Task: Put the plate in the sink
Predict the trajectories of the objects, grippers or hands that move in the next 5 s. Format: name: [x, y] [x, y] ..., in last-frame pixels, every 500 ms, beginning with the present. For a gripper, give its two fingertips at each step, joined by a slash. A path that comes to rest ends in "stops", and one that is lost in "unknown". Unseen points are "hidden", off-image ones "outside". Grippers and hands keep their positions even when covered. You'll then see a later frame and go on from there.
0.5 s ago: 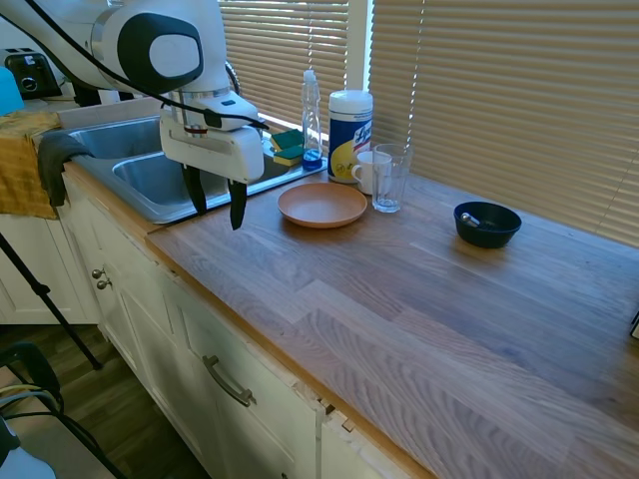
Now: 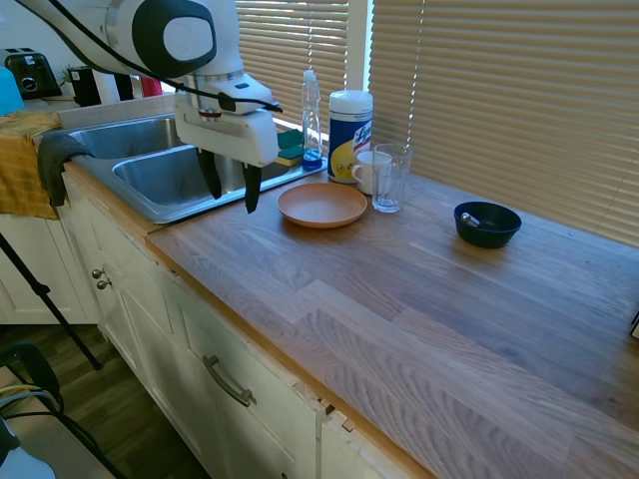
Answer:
orange plate: [323, 205] [323, 205] [323, 205] [323, 205] [323, 205] [323, 205] [315, 203] [302, 200] [272, 190] [233, 177] [198, 170]
gripper: [255, 208]/[223, 196] [318, 201]/[287, 184] [362, 213]/[332, 194] [364, 225]/[335, 204] [357, 226]/[332, 207] [354, 227]/[341, 216] [347, 222]/[345, 219] [336, 216]/[336, 216] [302, 176]/[302, 176] [246, 152]/[246, 152] [226, 162]/[226, 162]

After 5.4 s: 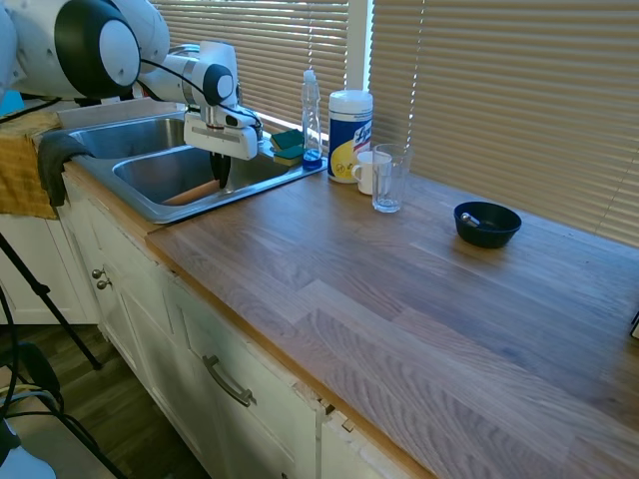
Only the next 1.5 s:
gripper: [222, 187]/[222, 187] [227, 190]/[227, 190] [231, 186]/[223, 184] [242, 155]/[222, 150]

